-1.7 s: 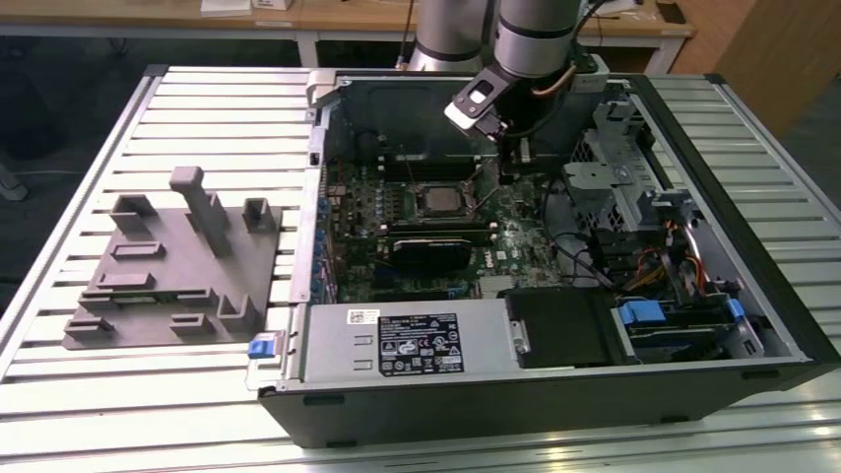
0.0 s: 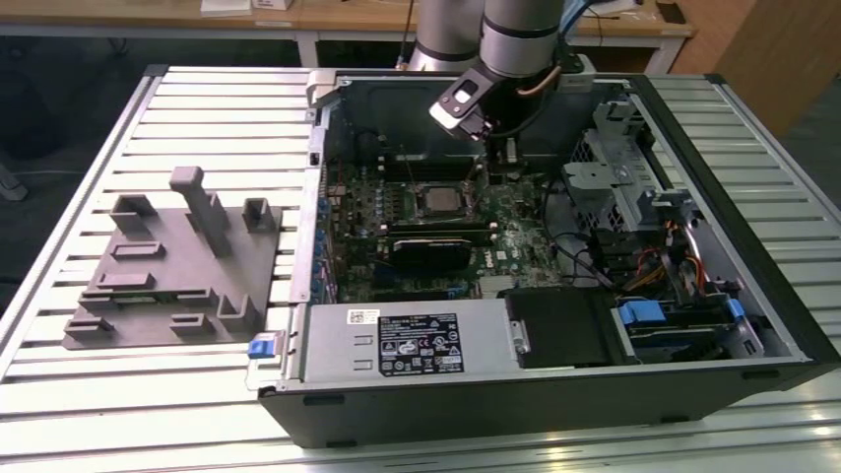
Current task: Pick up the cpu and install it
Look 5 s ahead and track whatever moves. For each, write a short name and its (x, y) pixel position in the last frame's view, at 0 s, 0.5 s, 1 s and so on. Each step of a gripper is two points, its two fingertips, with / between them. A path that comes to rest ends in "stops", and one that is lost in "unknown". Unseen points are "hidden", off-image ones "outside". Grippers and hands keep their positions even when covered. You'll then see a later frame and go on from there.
metal CPU socket retention plate: (476, 184) (473, 183) (471, 183) (469, 183) (466, 183) (452, 192) (443, 198) stops
gripper: (492, 188)/(491, 187) (488, 188)/(488, 187) (485, 188)/(485, 188) (481, 188)/(481, 188) (478, 188)/(478, 188) (474, 188)/(474, 188) (471, 188)/(471, 188) stops

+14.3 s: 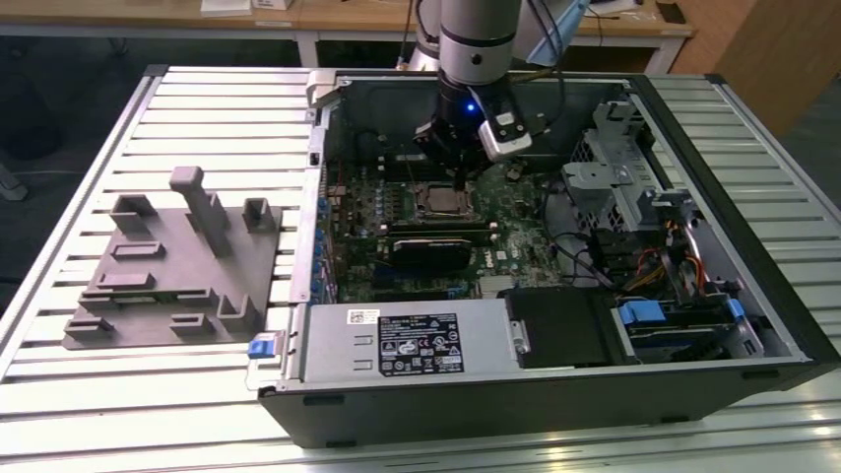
gripper: (459, 192)/(458, 192) (456, 195)/(455, 195) (451, 198)/(451, 198) (446, 200)/(445, 200) (441, 200)/(441, 200) (436, 201)/(435, 201) (434, 202)/(433, 202) (433, 202)/(432, 202) stops

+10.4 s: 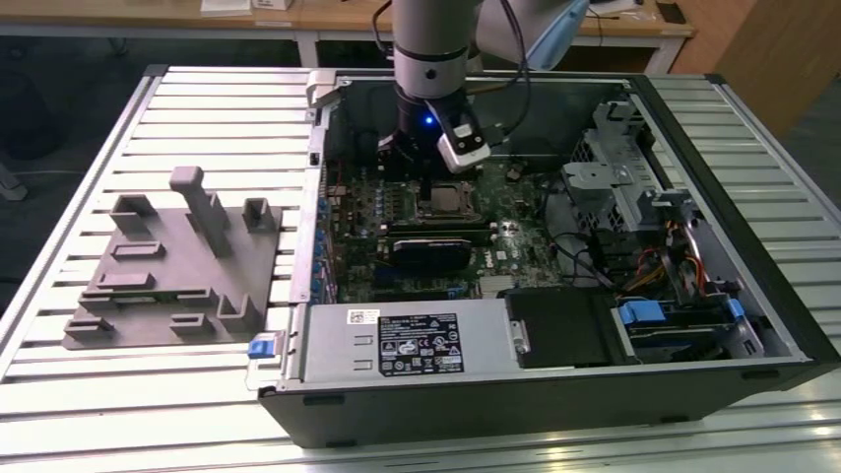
gripper: (426, 201)/(426, 201) (426, 197)/(426, 197) (427, 194)/(426, 194) (427, 193)/(426, 193) (428, 193)/(427, 193) (434, 193)/(434, 193) (443, 193)/(443, 193) (449, 192)/(449, 192) (450, 188)/(450, 188) stops

